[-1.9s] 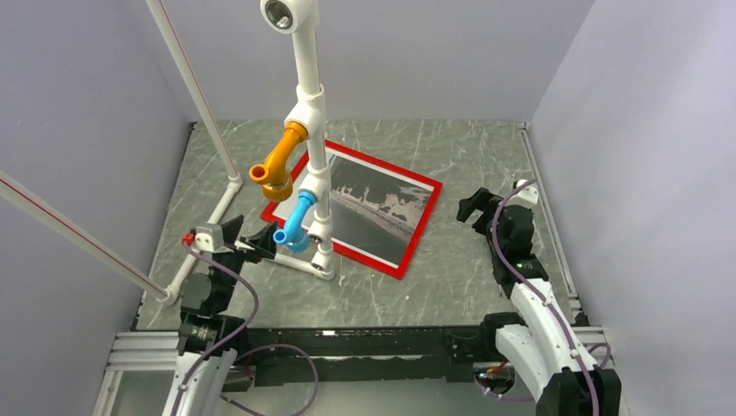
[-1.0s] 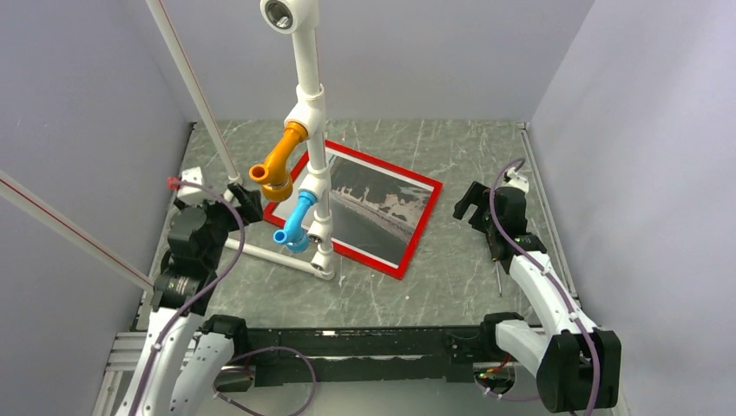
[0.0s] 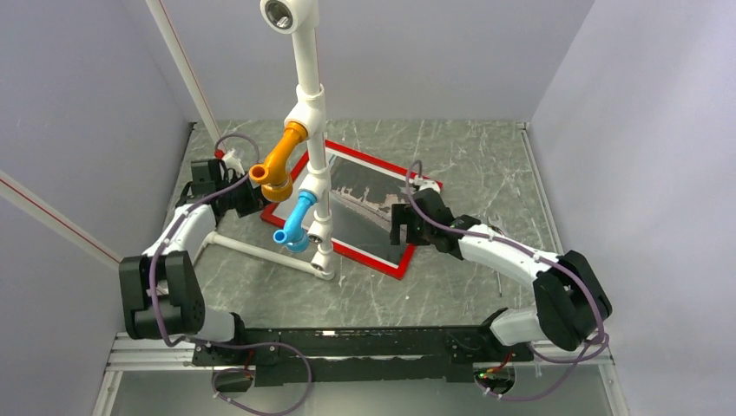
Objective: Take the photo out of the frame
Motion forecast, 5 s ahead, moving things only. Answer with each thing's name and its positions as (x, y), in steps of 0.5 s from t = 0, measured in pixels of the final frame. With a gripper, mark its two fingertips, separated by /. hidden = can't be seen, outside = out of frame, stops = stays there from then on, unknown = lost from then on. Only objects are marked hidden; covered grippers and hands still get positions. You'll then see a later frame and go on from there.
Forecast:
robot's left gripper: (266, 206)/(287, 196) (273, 212)/(291, 200) (274, 212)/(292, 200) (275, 214)/(292, 201) (276, 214)/(293, 202) (280, 226)/(294, 210) (293, 236)/(303, 216) (299, 236)/(306, 218) (306, 230)/(311, 216) (310, 221)/(311, 216) (301, 214)/(303, 209)
robot's right gripper: (393, 235)/(423, 234) (378, 244)/(400, 232) (370, 265)/(388, 247) (363, 260)/(376, 247) (366, 256)/(372, 249) (368, 257)/(374, 251) (369, 255)/(375, 250) (364, 253)/(370, 248) (361, 251)/(366, 246) (359, 250)/(364, 246) (358, 246)/(383, 226)

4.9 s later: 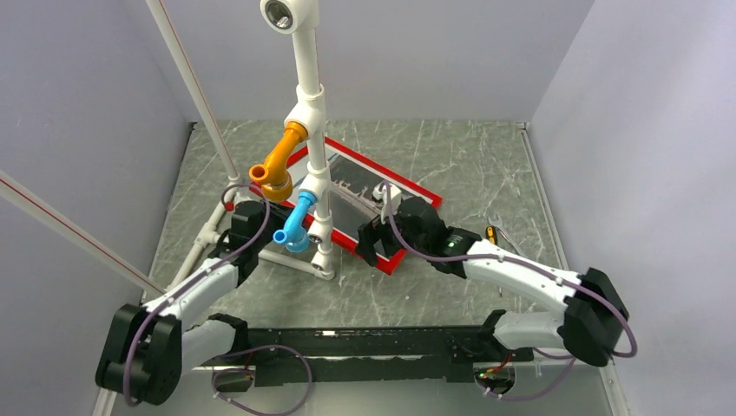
red picture frame: (352, 201) (344, 206) (342, 205) (341, 205) (340, 205) (338, 205) (334, 200) (340, 178) (348, 158) (342, 173) (334, 188)
robot's left gripper: (303, 216)/(305, 211) (295, 212)/(298, 206) (294, 208)/(297, 202) (291, 202)/(294, 196) (291, 201)/(294, 195) (289, 203)/(292, 196) (267, 205)/(281, 184) (236, 226)/(262, 212) (234, 234)/(263, 224) (247, 218)/(277, 211) (265, 171)/(295, 167)
robot's right gripper: (355, 249)/(379, 229) (380, 258)/(402, 229) (385, 263)/(406, 230) (377, 273)/(391, 239) (372, 271)/(385, 238) (368, 255)/(378, 234) (369, 238)/(376, 227) (380, 205)/(387, 196) (388, 182)/(394, 174) (396, 179)/(398, 172) (397, 185)/(399, 185)

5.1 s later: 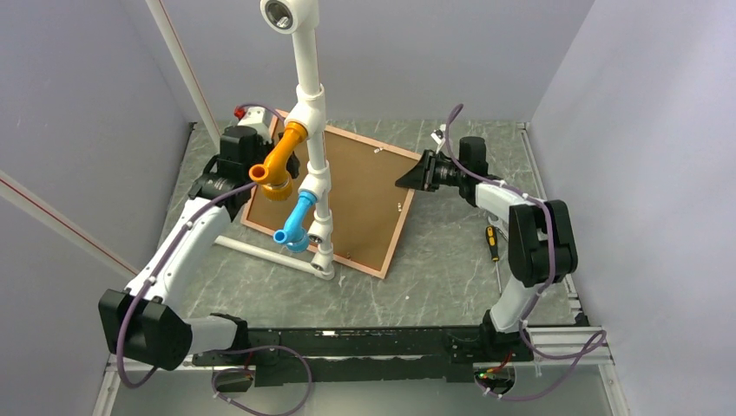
yellow and black screwdriver: (496, 260) (496, 260) (496, 260) (496, 260) (496, 260) (496, 260) (489, 256) (463, 240) (422, 215) (378, 199) (360, 190)
robot's left gripper: (267, 164)/(297, 161) (263, 174)/(289, 170) (268, 177)/(292, 173) (273, 178)/(294, 174) (278, 177)/(299, 174) (285, 176)/(307, 175) (287, 175)/(308, 174) (292, 179)/(311, 176) (309, 190)/(323, 184) (330, 189)/(341, 184) (346, 200)/(355, 198)
robot's right gripper: (396, 184)/(399, 184) (397, 188)/(400, 190) (398, 194)/(402, 198) (410, 185)/(433, 191) (450, 207)/(480, 217) (484, 224)/(510, 242) (479, 236)/(499, 246) (474, 230)/(482, 234) (426, 206)/(434, 208) (375, 178)/(379, 181) (362, 169)/(365, 174)

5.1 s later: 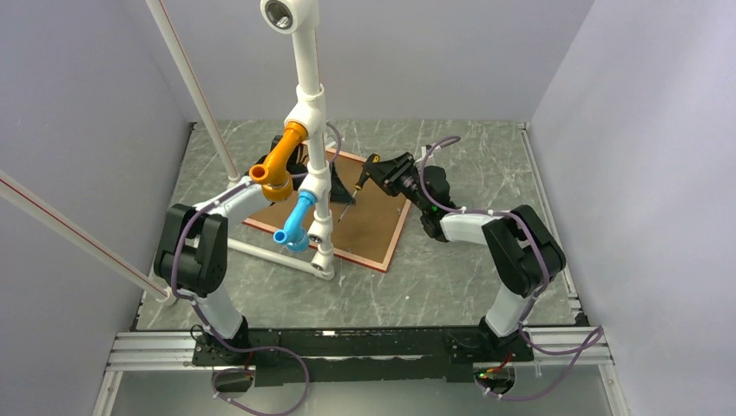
yellow and black screwdriver: (359, 186) (361, 180) (370, 187) (380, 195) (386, 198) (396, 195) (406, 192) (414, 189) (413, 188) stops
white pipe stand with orange and blue fittings: (306, 176) (306, 176) (305, 188) (305, 199) (304, 213) (304, 209) (304, 205) stops
robot's left gripper: (351, 201)/(355, 201) (358, 204)/(358, 204) (353, 200)/(353, 200) (358, 221)/(358, 221) (365, 222)/(365, 222) (366, 225)/(366, 225) (334, 186)/(344, 193) (329, 209)/(340, 211) stops
robot's right gripper: (363, 165)/(366, 170) (367, 160)/(369, 165) (370, 176)/(396, 181) (384, 192)/(411, 194) (383, 197)/(403, 202) (375, 201)/(380, 202) (394, 192)/(403, 193) (410, 185)/(420, 185) (410, 184)/(420, 183) (406, 179)/(416, 178) (402, 185)/(412, 183)

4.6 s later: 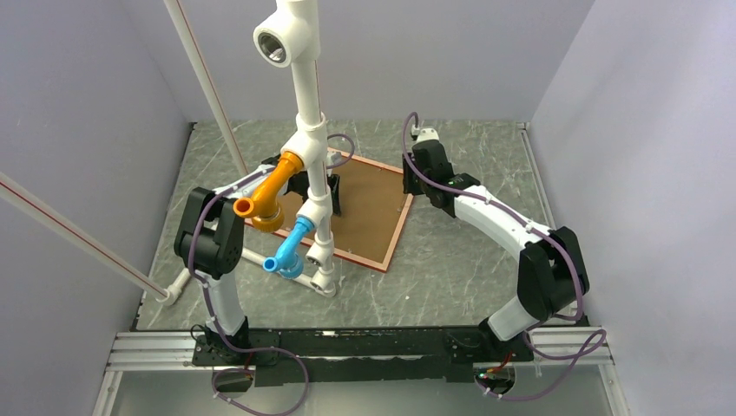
yellow and black screwdriver: (409, 186) (407, 189) (407, 190) (408, 188) (402, 192) (402, 192) (406, 192) (406, 190) (404, 192) (403, 195) (395, 169)
robot's left gripper: (330, 212)/(341, 214) (331, 212)/(341, 214) (331, 212)/(341, 214) (331, 212)/(341, 214) (331, 212)/(341, 214) (331, 212)/(341, 214) (325, 206)/(338, 208) (284, 207)/(303, 199) (277, 241)/(288, 222) (286, 244)/(294, 229) (287, 239)/(291, 233)
robot's right gripper: (405, 181)/(415, 180) (401, 186)/(411, 184) (402, 186)/(412, 185) (404, 185)/(415, 183) (398, 187)/(408, 186) (393, 185)/(403, 185) (403, 187)/(413, 187) (402, 185)/(412, 184) (393, 189)/(403, 187) (395, 193)/(404, 190) (388, 162)/(398, 160)

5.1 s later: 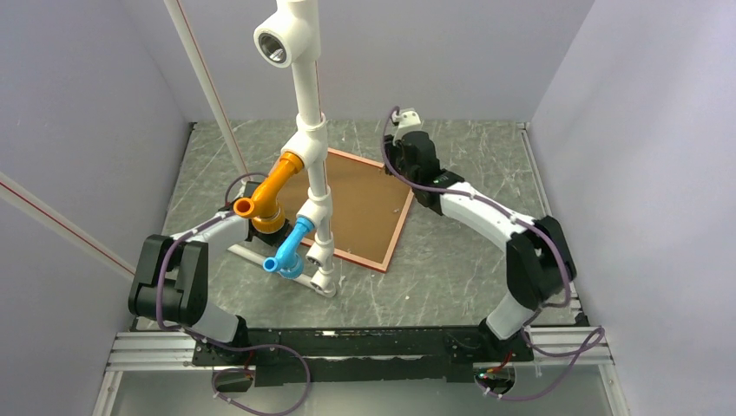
red picture frame: (335, 201) (335, 201) (335, 201) (336, 200) (336, 200) (336, 200) (336, 200) (343, 198) (349, 199) stops
yellow and black screwdriver: (392, 159) (380, 154) (375, 151) (375, 151) (376, 150) (377, 147) (392, 160) (388, 153) (361, 143) (348, 137) (347, 136)
robot's left gripper: (288, 239)/(291, 233) (289, 238)/(291, 234) (289, 239)/(292, 234) (290, 238)/(292, 233) (290, 238)/(292, 233) (290, 237)/(292, 232) (291, 237)/(293, 233) (299, 235)/(302, 230) (305, 235)/(308, 231) stops
robot's right gripper: (385, 155)/(395, 152) (378, 153)/(387, 151) (374, 148)/(383, 145) (375, 150)/(384, 148) (376, 147)/(386, 145) (381, 149)/(391, 147) (387, 161)/(396, 159) (384, 158)/(394, 157) (352, 144)/(361, 143) (340, 133)/(348, 131) (338, 134)/(347, 133)

